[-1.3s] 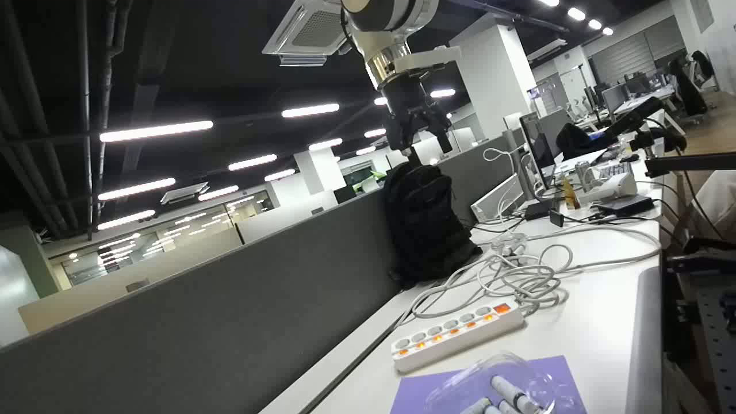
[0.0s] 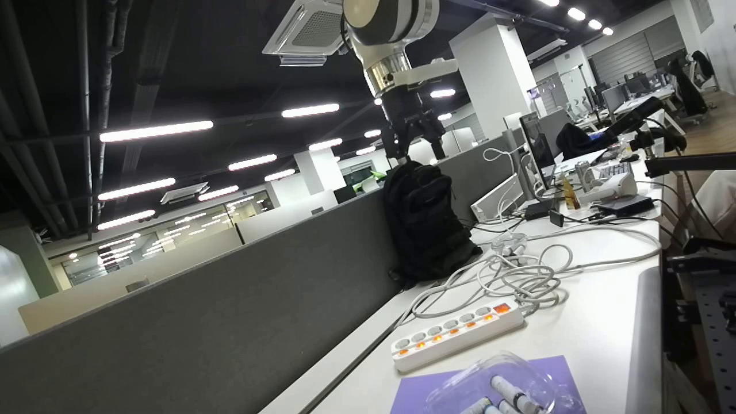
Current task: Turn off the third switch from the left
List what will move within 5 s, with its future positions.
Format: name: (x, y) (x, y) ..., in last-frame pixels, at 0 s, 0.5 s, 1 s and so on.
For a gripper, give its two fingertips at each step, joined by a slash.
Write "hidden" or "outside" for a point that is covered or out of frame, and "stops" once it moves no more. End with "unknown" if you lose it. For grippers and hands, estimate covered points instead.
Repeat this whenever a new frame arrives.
gripper: (439, 159)/(413, 173) (436, 207)/(417, 224) (438, 261)/(429, 270) (426, 289)/(425, 290) (426, 294)/(426, 294) (433, 310)/(433, 310) (440, 320)/(440, 320) (443, 324)/(443, 324) (445, 331)/(445, 331) (442, 335)/(442, 335) (432, 332)/(432, 332)

